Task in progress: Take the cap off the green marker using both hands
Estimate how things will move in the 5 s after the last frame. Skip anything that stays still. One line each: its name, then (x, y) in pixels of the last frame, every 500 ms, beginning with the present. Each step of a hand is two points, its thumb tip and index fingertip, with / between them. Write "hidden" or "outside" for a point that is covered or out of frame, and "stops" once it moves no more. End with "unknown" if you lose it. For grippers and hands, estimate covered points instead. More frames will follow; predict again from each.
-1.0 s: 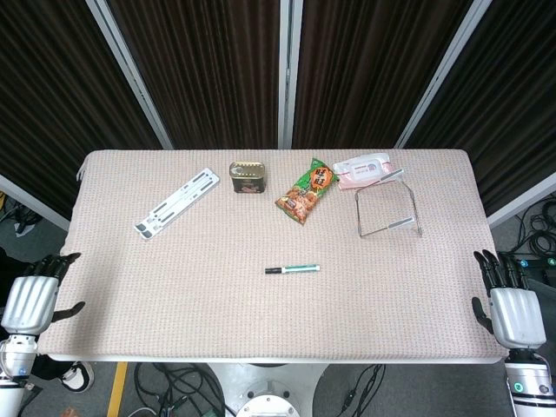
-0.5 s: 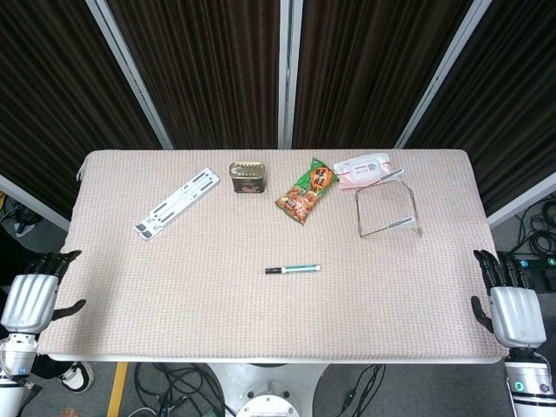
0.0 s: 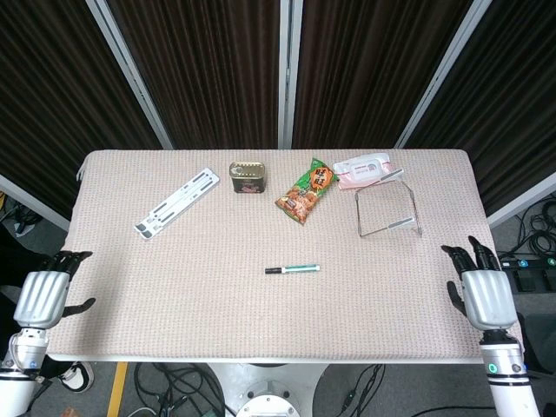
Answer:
green marker: (295, 269) (295, 269) (295, 269) (295, 269) (295, 269) (295, 269) (297, 268) (300, 259) (296, 238) (275, 225) (261, 220)
black marker cap: (274, 271) (274, 271) (274, 271) (274, 271) (274, 271) (274, 271) (276, 270) (278, 262) (272, 240) (250, 227) (237, 221)
left robot hand: (95, 300)/(92, 254) (114, 301)/(114, 256) (117, 305)/(118, 262) (119, 305)/(121, 264) (119, 307)/(120, 266) (119, 308)/(120, 268) (119, 308)/(121, 268) (122, 303)/(122, 263) (138, 276)/(139, 236) (165, 246)/(166, 207) (188, 232)/(187, 197)
right robot hand: (450, 281)/(442, 247) (373, 264)/(360, 244) (330, 263)/(321, 252) (310, 268)/(302, 255) (305, 271)/(296, 259) (304, 272)/(296, 259) (305, 271)/(298, 259) (307, 262)/(301, 249) (305, 240)/(299, 227) (283, 227)/(278, 213) (269, 222)/(264, 209)

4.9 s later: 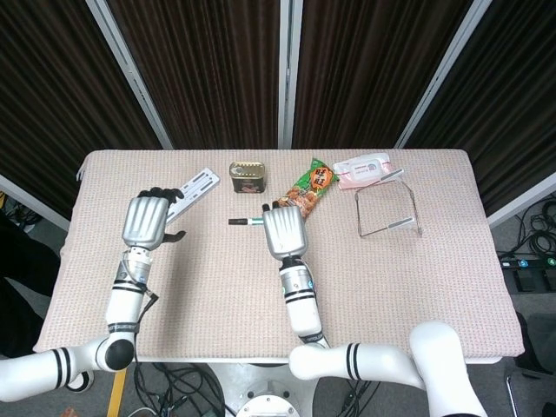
green marker: (262, 221) (258, 219) (254, 221) (251, 221) (251, 221) (252, 221) (256, 221) (266, 221) (311, 237) (333, 258) (334, 268)
black marker cap: (238, 222) (233, 219) (229, 220) (226, 220) (226, 220) (227, 221) (227, 221) (218, 221) (191, 241) (191, 255) (198, 258)
left robot hand: (184, 233)/(183, 196) (205, 229)/(202, 199) (217, 226)/(213, 205) (223, 226)/(220, 209) (225, 224)/(221, 214) (226, 224)/(223, 216) (226, 224)/(223, 217) (218, 224)/(214, 217) (190, 244)/(186, 237) (186, 260)/(184, 243) (177, 256)/(173, 227)
right robot hand: (270, 222)/(265, 209) (266, 222)/(261, 208) (261, 223)/(256, 210) (258, 223)/(253, 210) (257, 222)/(253, 209) (258, 222)/(253, 209) (261, 222)/(256, 208) (270, 223)/(266, 210) (318, 239)/(314, 226) (341, 256)/(336, 238) (346, 264)/(341, 234)

